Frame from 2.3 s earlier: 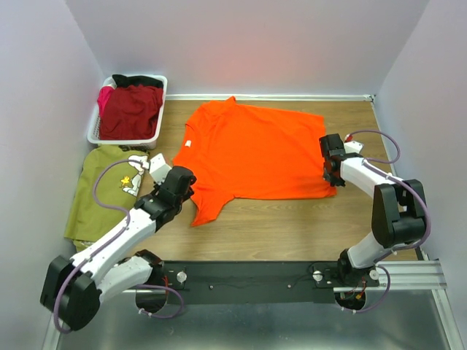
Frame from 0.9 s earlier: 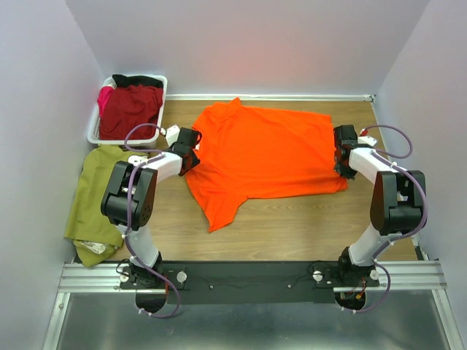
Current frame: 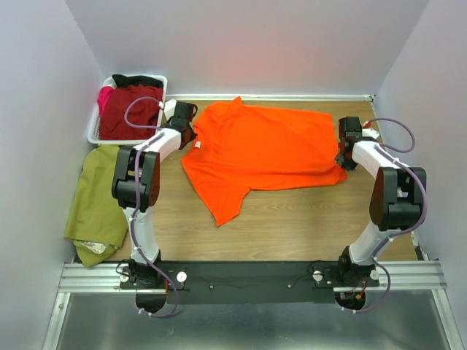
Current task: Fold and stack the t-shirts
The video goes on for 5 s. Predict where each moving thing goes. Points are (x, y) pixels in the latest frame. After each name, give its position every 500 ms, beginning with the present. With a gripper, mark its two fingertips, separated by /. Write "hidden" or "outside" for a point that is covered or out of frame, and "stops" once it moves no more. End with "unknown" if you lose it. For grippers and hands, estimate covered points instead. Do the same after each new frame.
robot's left gripper: (184, 139)/(189, 136) (208, 160)/(215, 158) (213, 197)/(222, 196) (215, 217)/(224, 216) (217, 227)/(226, 225) (216, 226)/(225, 224) (219, 223)/(226, 221) (218, 217)/(218, 217) (196, 176)/(196, 176) (196, 171)/(196, 171) (195, 170)/(195, 170)
robot's right gripper: (346, 167)/(346, 167) (341, 161)/(350, 167) (337, 157)/(346, 164) (335, 158)/(343, 164) (332, 160)/(341, 166) (331, 161)/(340, 167) (331, 161)/(340, 166) (331, 163)/(340, 169) (333, 177)/(342, 183) (325, 192)/(335, 198) (323, 196)/(332, 201)

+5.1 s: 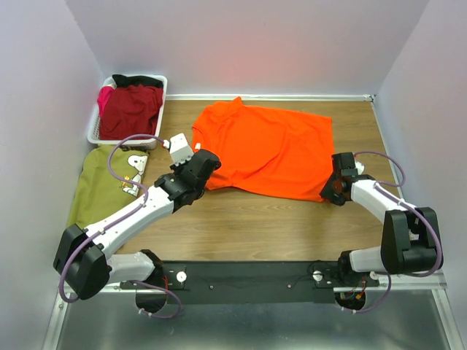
orange t-shirt: (264, 150) (264, 146) (264, 141) (262, 140) (261, 147) (260, 150) (260, 149) (258, 148) stops
robot's left gripper: (194, 169)/(194, 169) (190, 166)/(190, 166) (186, 154)/(186, 154) (175, 140)/(175, 140) (181, 141)/(181, 141) (186, 139)/(186, 139) (188, 140)/(188, 140) (184, 139)/(184, 139) (181, 135)/(181, 135) stops
robot's right gripper: (324, 196)/(331, 200) (327, 194)/(327, 195) (333, 180)/(333, 180) (341, 166)/(342, 166) (330, 178)/(330, 178) (323, 165)/(325, 166) (321, 154)/(327, 157) (325, 160)/(330, 163) (322, 166)/(327, 168) (317, 162)/(324, 165) (313, 161)/(320, 163)

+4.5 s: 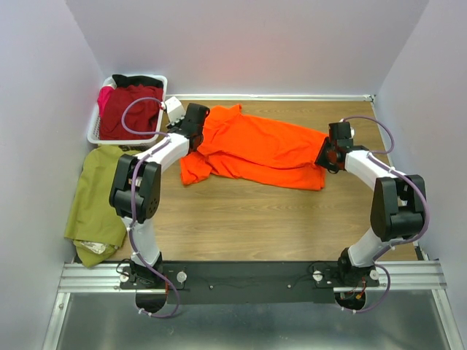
orange t-shirt: (255, 149) (254, 149) (252, 148) (251, 148) (251, 148) (250, 148) (251, 146) (255, 139) (253, 113) (248, 138) (252, 122)
robot's left gripper: (182, 133)/(182, 133) (180, 134)/(180, 134) (177, 132)/(177, 132) (178, 132)/(178, 132) (178, 132)/(178, 132) (178, 132)/(178, 132) (178, 132)/(178, 132) (174, 121)/(174, 121) (138, 74)/(138, 74) (105, 71)/(105, 71) (156, 39)/(156, 39)
robot's right gripper: (317, 162)/(324, 165) (313, 161)/(320, 163) (314, 159)/(320, 161) (310, 165)/(316, 167) (311, 168)/(317, 170) (308, 165)/(313, 166) (308, 165)/(308, 165) (332, 129)/(332, 129) (359, 110)/(359, 110) (379, 93)/(379, 93) (349, 81)/(349, 81)

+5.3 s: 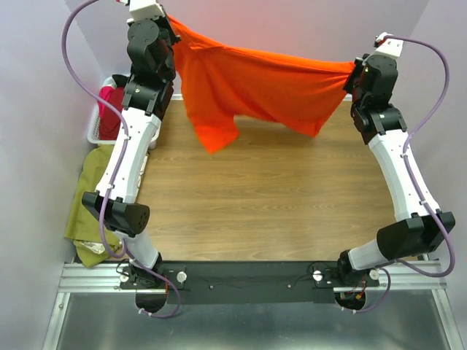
orange t-shirt: (257, 86) (266, 88) (257, 116) (262, 89) (264, 86) (255, 153) (255, 155) (255, 159) stops
robot's left gripper: (156, 12)/(156, 12) (146, 32)/(146, 32) (155, 18)/(155, 18) outside (174, 62)/(174, 62) (216, 201)/(216, 201) (216, 218)/(216, 218) (199, 222)/(199, 222) (195, 219)/(196, 218) (195, 203)/(204, 198) (190, 173)/(199, 167)
robot's right gripper: (357, 72)/(357, 72) (382, 78)/(382, 78) (361, 76)/(361, 76) (366, 52)/(366, 52) (362, 97)/(362, 97) (326, 190)/(326, 190) (328, 200)/(328, 201) (341, 205)/(342, 206) (331, 200)/(339, 210) (332, 162)/(346, 176) (319, 145)/(333, 155)

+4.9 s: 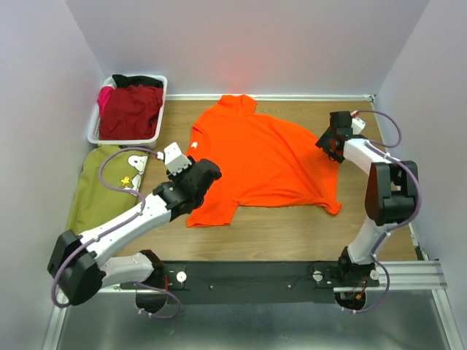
orange t-shirt: (255, 160) (257, 160) (263, 156) (267, 154) (269, 153) (269, 153) (270, 155) (268, 159) (269, 162) (271, 163) (271, 165)
robot's left gripper: (190, 177)/(200, 170) (210, 150)/(217, 147) (200, 145)/(206, 143) (199, 132)/(204, 130) (197, 113)/(202, 111) (209, 153)/(213, 152) (203, 164)/(207, 163) (193, 170)/(197, 169) (191, 154)/(195, 153) (215, 187)/(218, 187) (207, 207)/(210, 207)
robot's right gripper: (321, 146)/(335, 156) (314, 146)/(328, 154) (318, 128)/(330, 137) (320, 115)/(333, 121) (338, 99)/(353, 106) (321, 162)/(336, 167) (320, 175)/(334, 181) (322, 188)/(336, 194) (325, 189)/(340, 195) stops

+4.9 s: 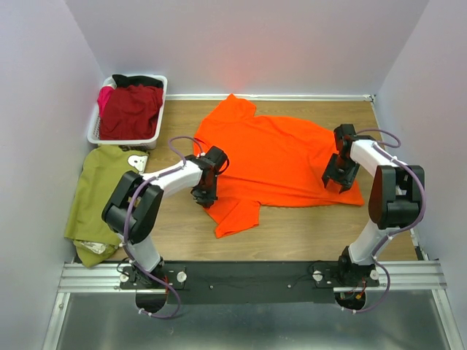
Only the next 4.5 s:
orange t-shirt: (272, 164) (266, 168) (261, 170) (261, 171) (260, 171) (260, 171) (260, 171) (260, 171) (257, 172) (254, 173)
robot's left gripper: (207, 206)/(210, 206) (189, 210)/(192, 209) (181, 214)/(184, 213) (179, 225)/(182, 225) (194, 145)/(197, 145) (210, 135)/(212, 135) (209, 137)/(211, 137) stops
robot's right gripper: (326, 186)/(340, 192) (329, 194)/(343, 199) (333, 196)/(346, 201) (334, 203)/(345, 207) (337, 151)/(349, 157) (321, 132)/(333, 137) (314, 137)/(325, 141) (318, 144)/(319, 145) (317, 139)/(317, 139) (294, 171)/(295, 171)

